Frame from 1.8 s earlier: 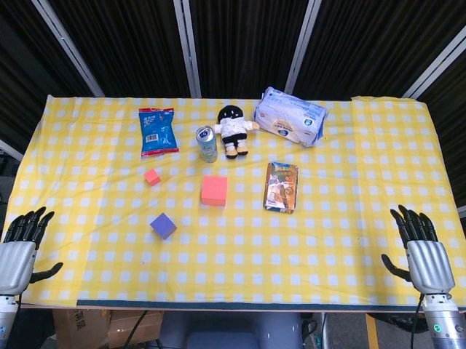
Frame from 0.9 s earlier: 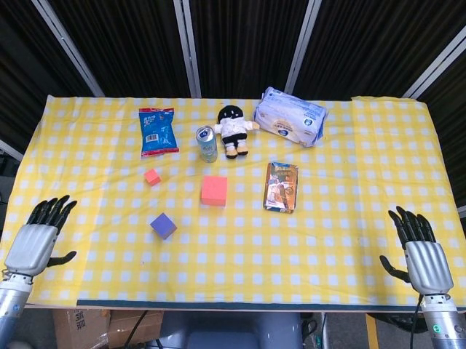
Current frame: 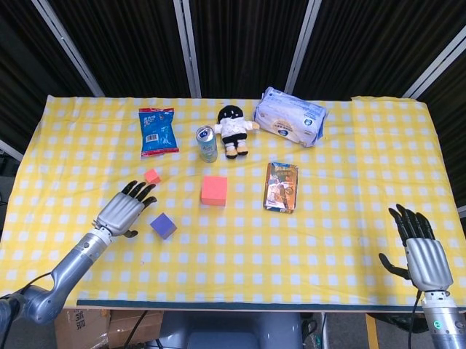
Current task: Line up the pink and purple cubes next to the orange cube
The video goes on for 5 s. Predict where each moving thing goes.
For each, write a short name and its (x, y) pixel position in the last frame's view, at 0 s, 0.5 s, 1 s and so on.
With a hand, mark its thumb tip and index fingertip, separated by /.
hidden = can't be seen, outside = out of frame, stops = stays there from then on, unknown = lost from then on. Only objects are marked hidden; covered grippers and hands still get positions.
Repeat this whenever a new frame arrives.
purple cube: (163, 226) (163, 226) (162, 214) (173, 200) (183, 190) (190, 190) (192, 190) stops
left hand: (137, 233)/(156, 200) (154, 233)/(170, 207) (154, 221)/(162, 200) (165, 210)/(171, 188) (176, 201)/(179, 179) (183, 201)/(185, 179) (186, 200)/(186, 179) (189, 201)/(189, 180) (190, 199)/(191, 178) (183, 203)/(184, 178) (171, 204)/(172, 176)

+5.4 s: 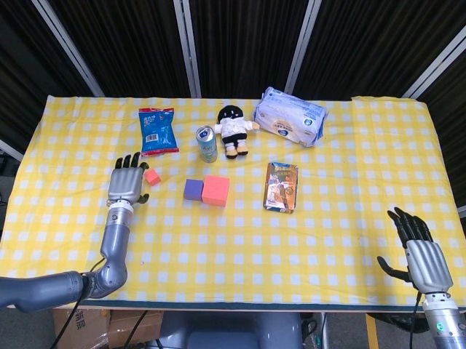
small pink cube: (152, 177) (152, 177) (152, 177) (152, 177) (153, 179) (155, 178) (159, 176) (169, 185) (171, 187) stops
left hand: (147, 196)/(148, 168) (143, 191)/(145, 164) (146, 189)/(148, 166) (149, 188)/(149, 168) (150, 189)/(150, 170) (152, 186)/(154, 169) (155, 182)/(158, 167) (164, 191)/(170, 176) (166, 192)/(173, 178) (168, 194)/(174, 179) (163, 195)/(169, 178)

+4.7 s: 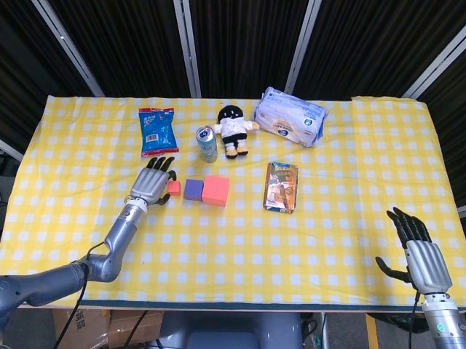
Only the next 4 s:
small pink cube: (173, 188) (173, 188) (173, 188) (174, 188) (180, 188) (182, 189) stops
left hand: (169, 195)/(175, 180) (159, 195)/(165, 177) (156, 202)/(163, 181) (160, 207)/(167, 185) (166, 208)/(174, 186) (167, 209)/(175, 188) (169, 210)/(176, 189) (164, 209)/(171, 188) (138, 214)/(142, 177)

